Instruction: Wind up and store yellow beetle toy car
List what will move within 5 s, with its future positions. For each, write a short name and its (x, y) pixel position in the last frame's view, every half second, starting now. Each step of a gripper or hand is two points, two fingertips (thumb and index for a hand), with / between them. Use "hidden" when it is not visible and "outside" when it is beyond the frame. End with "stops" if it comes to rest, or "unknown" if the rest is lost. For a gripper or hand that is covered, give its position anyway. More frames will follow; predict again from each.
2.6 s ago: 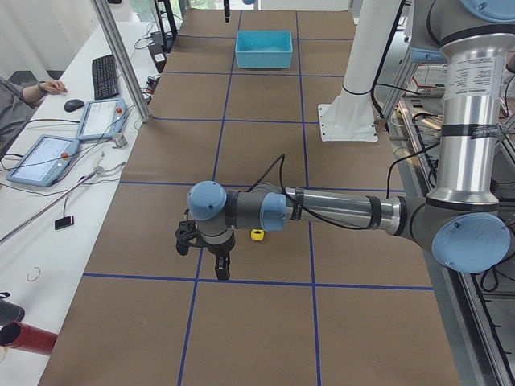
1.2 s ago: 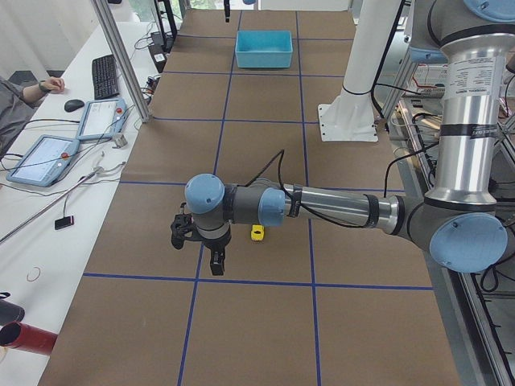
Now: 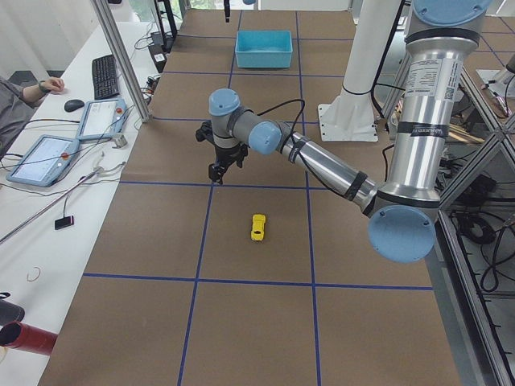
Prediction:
robot's left gripper: (221, 183)/(239, 169) (235, 175)/(256, 166) (241, 180)/(263, 175) (252, 194)/(275, 190) (257, 199)/(280, 197) (258, 205)/(280, 205) (260, 213)/(282, 212) (254, 212)/(276, 212) (252, 214)/(274, 214) (251, 217)/(273, 216) (249, 218)/(271, 218)

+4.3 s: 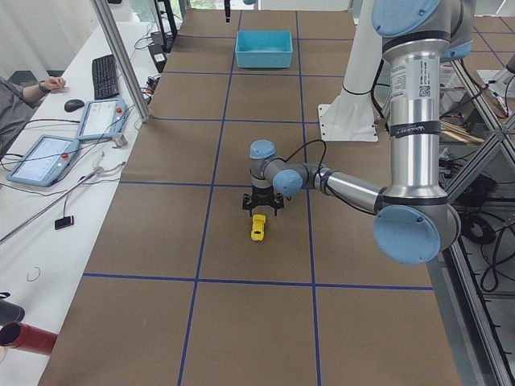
robot's left gripper: (252, 216)/(274, 216) (250, 217)/(272, 217) (248, 219)/(270, 219) (246, 220)/(268, 220) (248, 221)/(269, 221) (250, 223)/(268, 223) (256, 222)/(260, 222) (251, 218)/(254, 218) stops

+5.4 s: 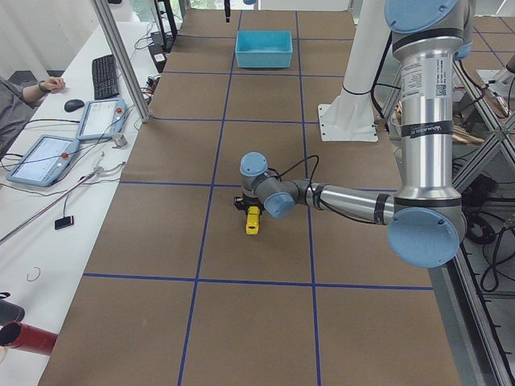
yellow beetle toy car: (253, 220) (253, 223) (254, 225) (254, 228) (255, 229) (255, 231) (255, 232) (255, 235) (255, 238) (254, 241) (254, 244)
robot's left gripper: (252, 214)/(255, 214) (251, 215)/(254, 215) (252, 217)/(255, 217) (253, 222)/(256, 222) (253, 223)/(256, 223) (254, 224)/(257, 224) (254, 225)/(257, 225) (253, 227)/(256, 227) (253, 230)/(256, 230) (254, 233)/(257, 233) (253, 236)/(256, 236)

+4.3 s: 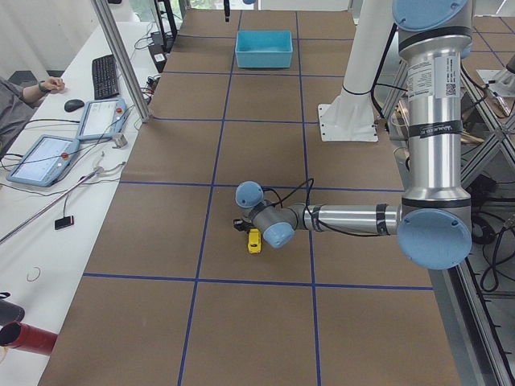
yellow beetle toy car: (254, 240) (254, 243) (255, 247) (255, 252) (256, 255) (256, 252) (256, 250) (258, 229) (263, 189) (267, 150) (268, 141)
human hand: (59, 81)/(64, 88) (59, 81)/(64, 88) (59, 81)/(64, 88) (59, 81)/(64, 88) (59, 81)/(64, 88) (59, 81)/(64, 88) (59, 81)/(64, 88) (59, 81)/(64, 88) (59, 81)/(64, 88) (59, 81)/(64, 88) (39, 84)/(43, 89)
robot's left gripper: (254, 232)/(256, 232) (253, 235)/(256, 235) (254, 238)/(257, 238) (254, 243)/(258, 242) (255, 248)/(258, 248) (255, 252)/(258, 252) (254, 253)/(259, 253) (245, 254)/(269, 253) (243, 254)/(267, 253) (241, 250)/(264, 246) (237, 243)/(258, 232)

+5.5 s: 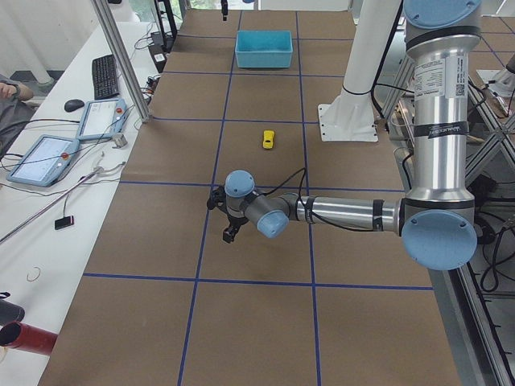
human hand: (11, 87)/(15, 92) outside outside outside outside outside outside (28, 107)/(39, 110) (39, 106)/(48, 109) stops
robot's left gripper: (231, 240)/(245, 222) (233, 242)/(238, 220) (233, 237)/(233, 213) (233, 248)/(232, 223) (244, 267)/(242, 240) (259, 278)/(254, 250) (256, 277)/(251, 249) (251, 274)/(247, 246) stops
robot's right gripper: (223, 22)/(222, 15) (221, 28)/(218, 20) (218, 39)/(213, 31) (225, 56)/(218, 49) (237, 72)/(226, 65) (255, 84)/(241, 77) (277, 104)/(261, 99) (281, 113)/(263, 108) (274, 135)/(257, 130) (273, 140)/(256, 135) (272, 141)/(261, 138)

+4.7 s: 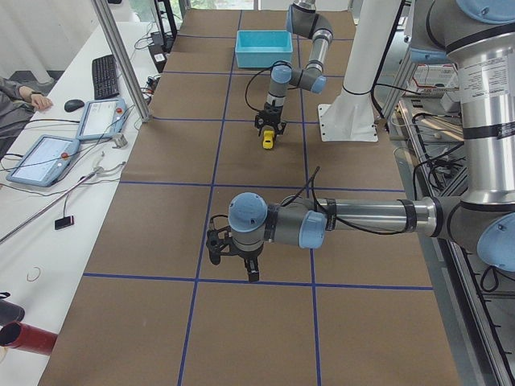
yellow beetle toy car: (268, 140) (269, 138) (272, 106) (274, 75) (271, 56) (268, 38) (265, 37) (262, 44) hidden hidden hidden
human hand: (39, 105)/(48, 109) (39, 105)/(48, 109) (40, 105)/(49, 108) (40, 104)/(49, 107) (41, 103)/(50, 106) (41, 101)/(50, 105) (41, 101)/(50, 105) (41, 101)/(50, 105) (41, 101)/(50, 105) (31, 98)/(36, 103) (15, 94)/(14, 99)
robot's right gripper: (273, 140)/(258, 136) (272, 139)/(264, 137) (278, 112)/(270, 110) (276, 71)/(269, 69) (277, 46)/(270, 44) (270, 39)/(263, 38) (268, 39)/(261, 38) (262, 46)/(256, 45) (265, 52)/(258, 51) (271, 47)/(258, 46) (273, 29)/(261, 26)

